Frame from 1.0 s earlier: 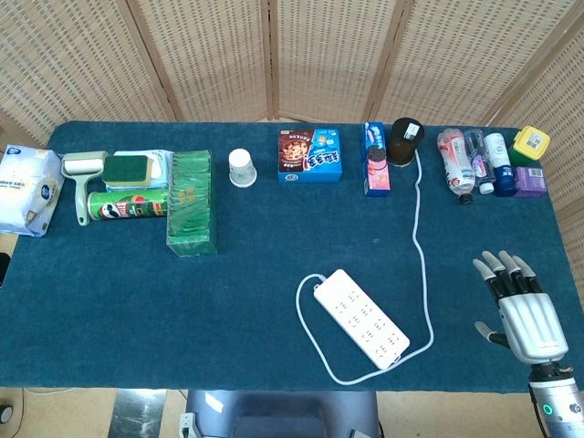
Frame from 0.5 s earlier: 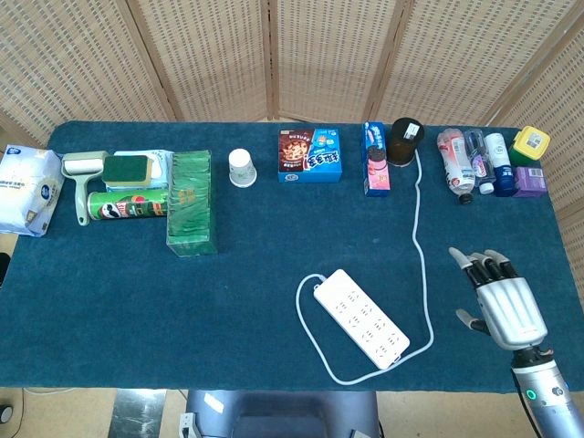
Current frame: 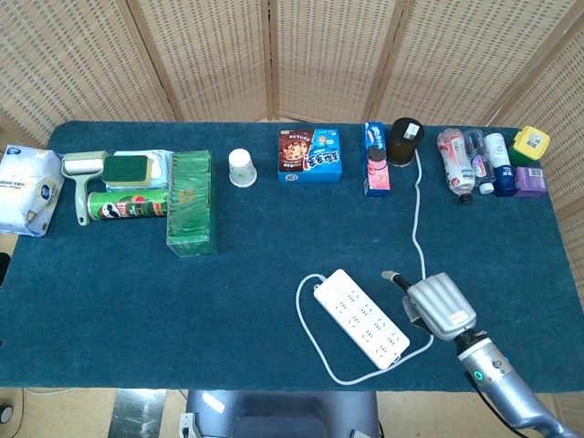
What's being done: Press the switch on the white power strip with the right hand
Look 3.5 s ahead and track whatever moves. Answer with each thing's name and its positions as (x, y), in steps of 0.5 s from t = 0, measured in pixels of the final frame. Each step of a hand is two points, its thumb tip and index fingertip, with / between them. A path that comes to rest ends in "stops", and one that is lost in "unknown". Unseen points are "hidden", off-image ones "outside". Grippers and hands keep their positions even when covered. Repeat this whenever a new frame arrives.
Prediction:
right silver robot hand: (405, 300)/(383, 275) (370, 304)/(350, 287) (358, 303)/(341, 284) (350, 304)/(334, 286) (351, 305)/(335, 287) (349, 305)/(333, 287) (348, 306)/(333, 287) (347, 300)/(330, 282)

